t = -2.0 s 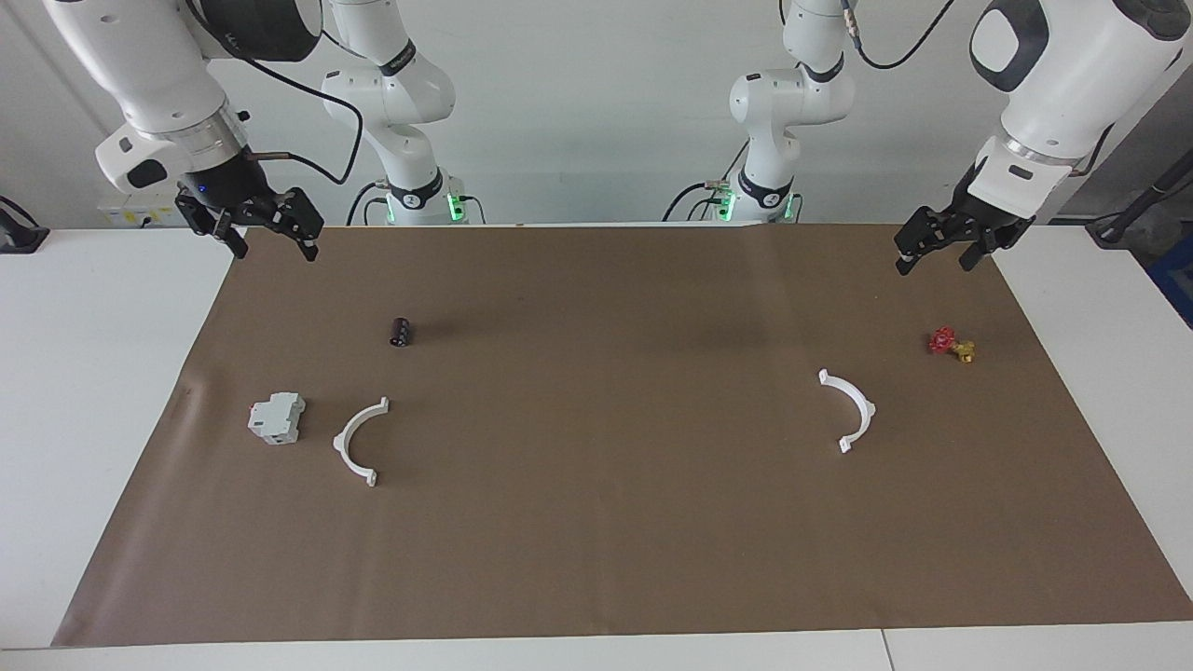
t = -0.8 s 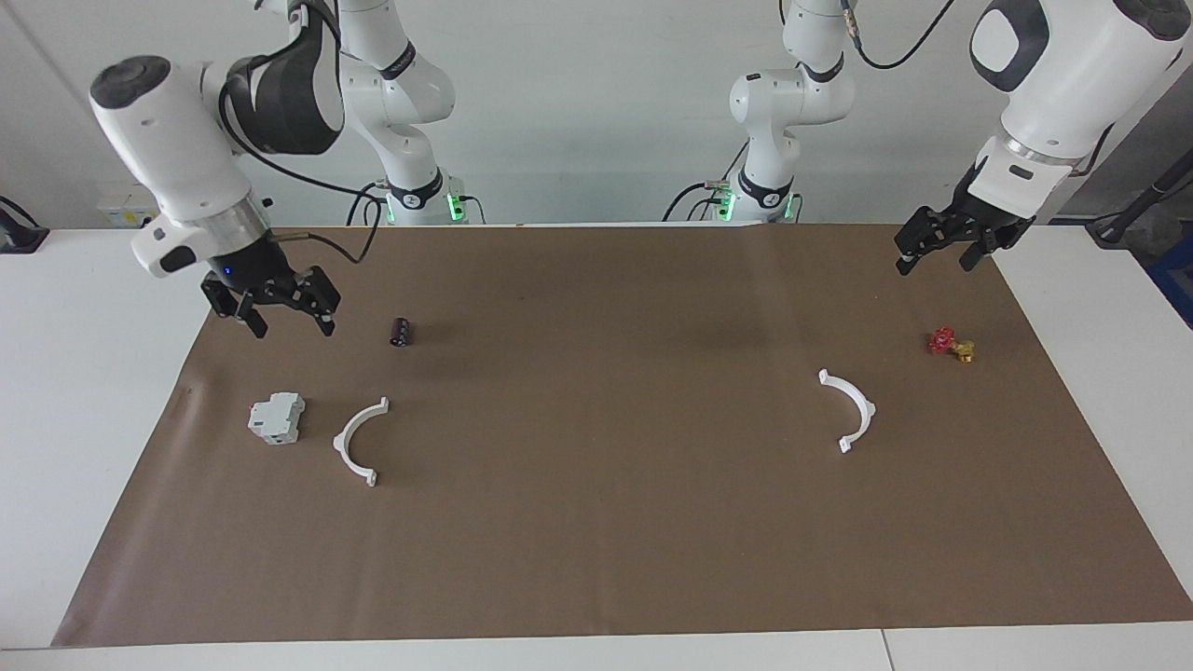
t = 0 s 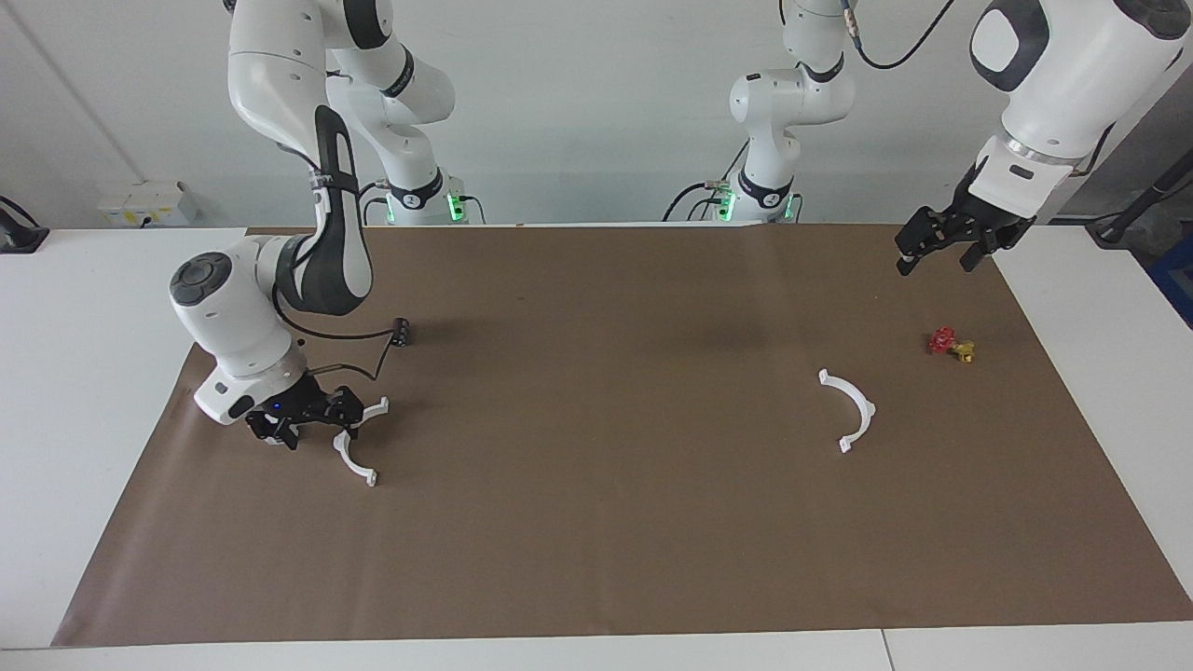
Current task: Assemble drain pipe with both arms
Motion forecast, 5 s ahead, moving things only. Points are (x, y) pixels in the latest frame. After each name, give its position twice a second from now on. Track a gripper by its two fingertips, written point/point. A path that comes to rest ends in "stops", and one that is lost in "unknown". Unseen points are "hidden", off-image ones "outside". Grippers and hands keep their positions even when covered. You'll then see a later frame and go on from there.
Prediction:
white half-ring pipe clamp: (358, 440) (358, 440) (356, 437) (394, 429) (472, 418) (524, 403) (592, 401) (604, 406) stops
robot's right gripper: (296, 445)/(352, 435) (312, 442)/(362, 433) (331, 446)/(343, 444) (359, 437)/(371, 437) (449, 417)/(461, 418) (531, 395)/(543, 395) (567, 406)/(578, 406) (581, 406)/(592, 406) (580, 408)/(591, 408) (579, 404)/(604, 404) (557, 385)/(611, 384)

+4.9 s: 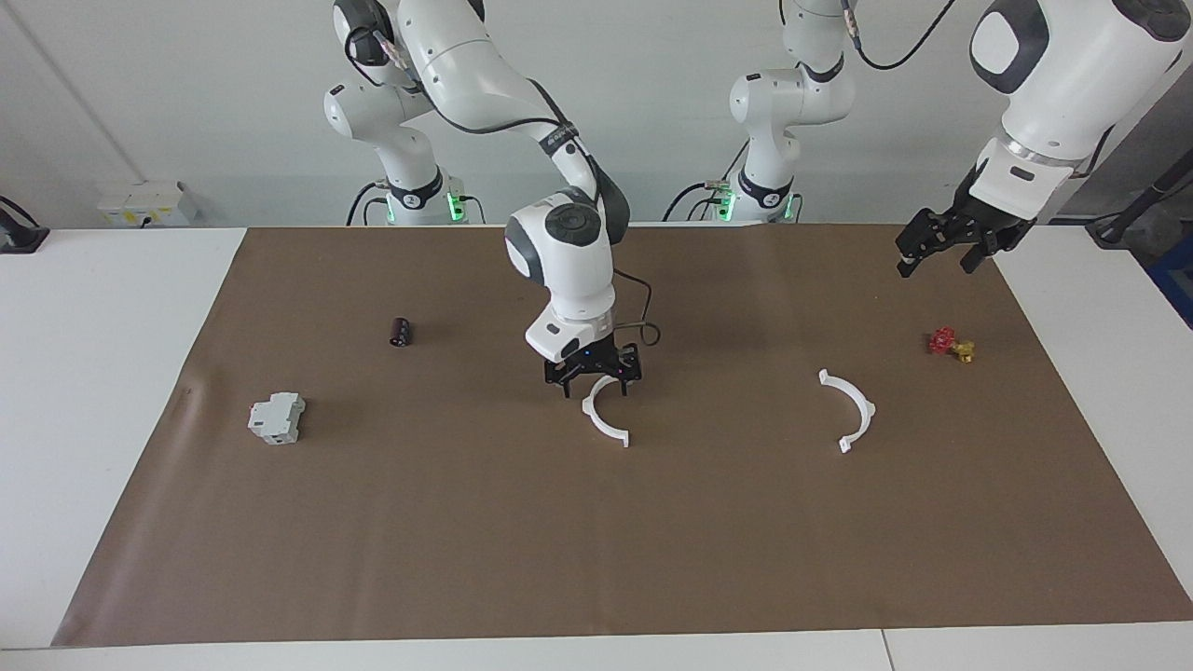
robot's left gripper: (910, 270)/(969, 266) (911, 272)/(970, 267) (919, 292)/(977, 285) (904, 365)/(958, 356) (878, 387)/(926, 375) (850, 399)/(895, 388) (844, 400)/(887, 389) (842, 409)/(884, 398) (843, 410)/(889, 402) stops
robot's right gripper: (568, 392)/(620, 391) (478, 380)/(535, 385) (341, 346)/(401, 355) (239, 283)/(302, 289) (221, 249)/(288, 253) (231, 260)/(298, 264) stops

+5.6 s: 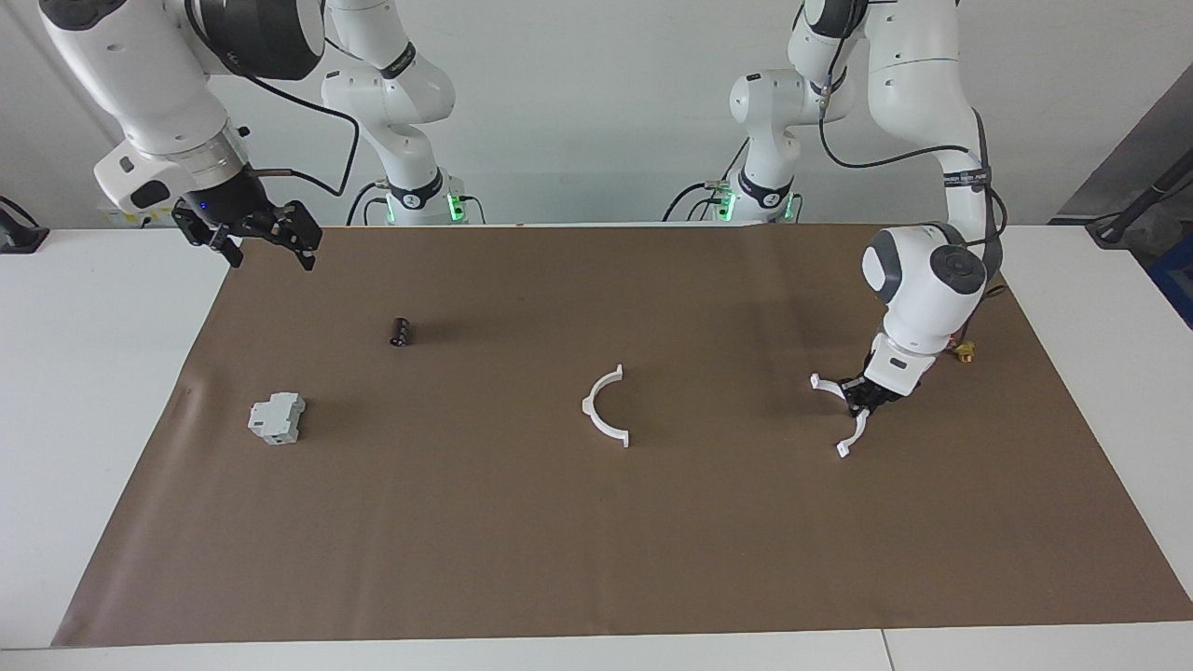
white half-ring pipe clamp: (844, 414) (805, 418) (758, 417) (715, 412) (683, 408) (670, 405) (649, 406) stops
robot's left gripper: (859, 414)/(869, 413) (816, 418)/(826, 415) (771, 415)/(781, 412) (727, 412)/(737, 411) (700, 414)/(710, 413) (677, 404)/(688, 404) (659, 410)/(670, 409) (657, 410)/(668, 409) (657, 410)/(669, 409) (648, 410)/(676, 409) (643, 410)/(683, 408)

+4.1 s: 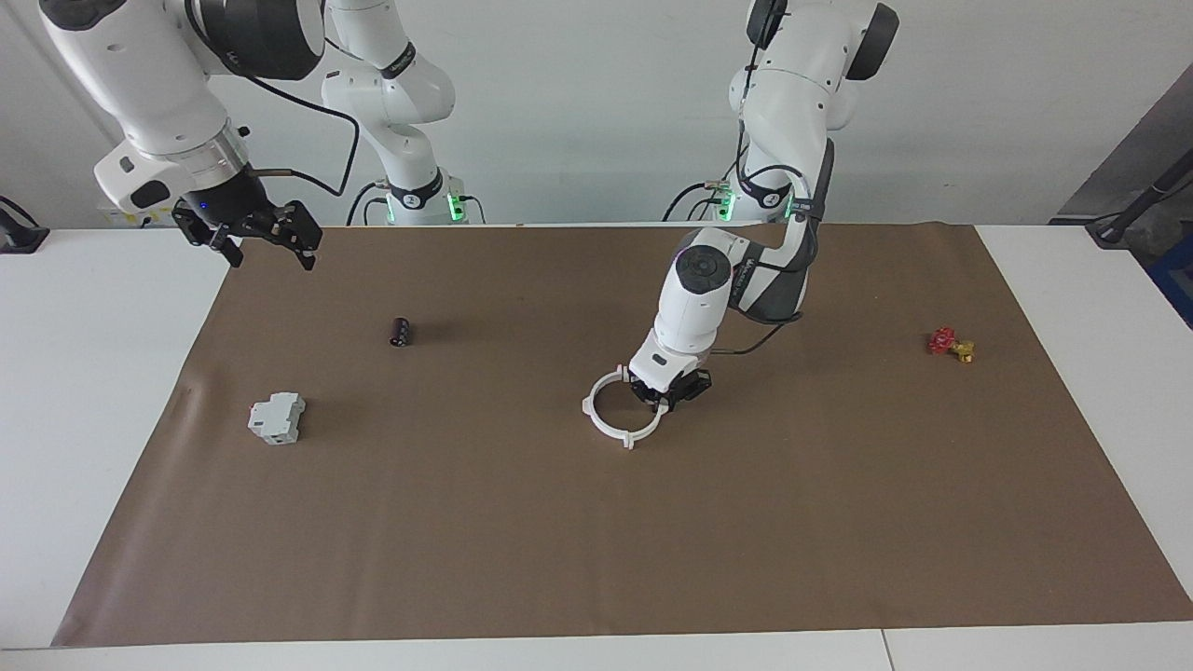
robot's left gripper: (656, 410)/(669, 410) (646, 410)/(678, 408) (642, 410)/(684, 408) (641, 410)/(689, 407) (652, 405)/(703, 400) (696, 390)/(749, 382) (784, 371)/(839, 362) (905, 331)/(962, 319) (959, 309)/(1016, 304) (908, 318)/(965, 314) (907, 310)/(966, 306)

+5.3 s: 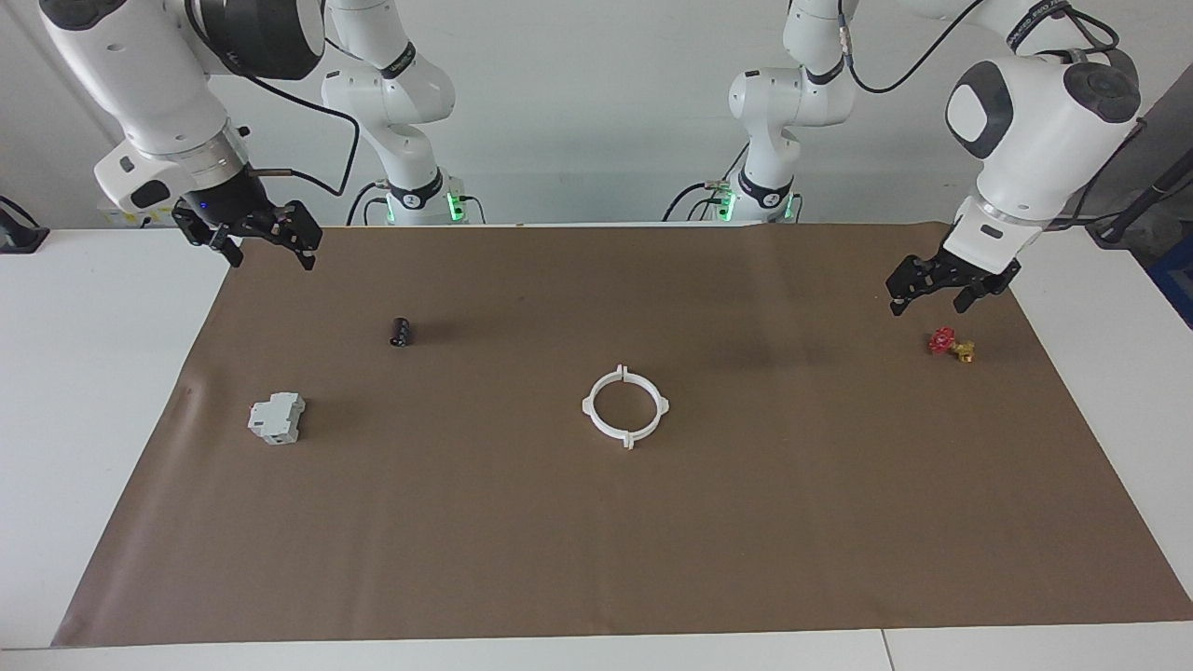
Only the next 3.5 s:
robot's left gripper: (902, 310)/(961, 306) (901, 309)/(960, 306) (901, 309)/(960, 306) (907, 304)/(967, 301) (895, 294)/(957, 292) (908, 263)/(972, 262) stops

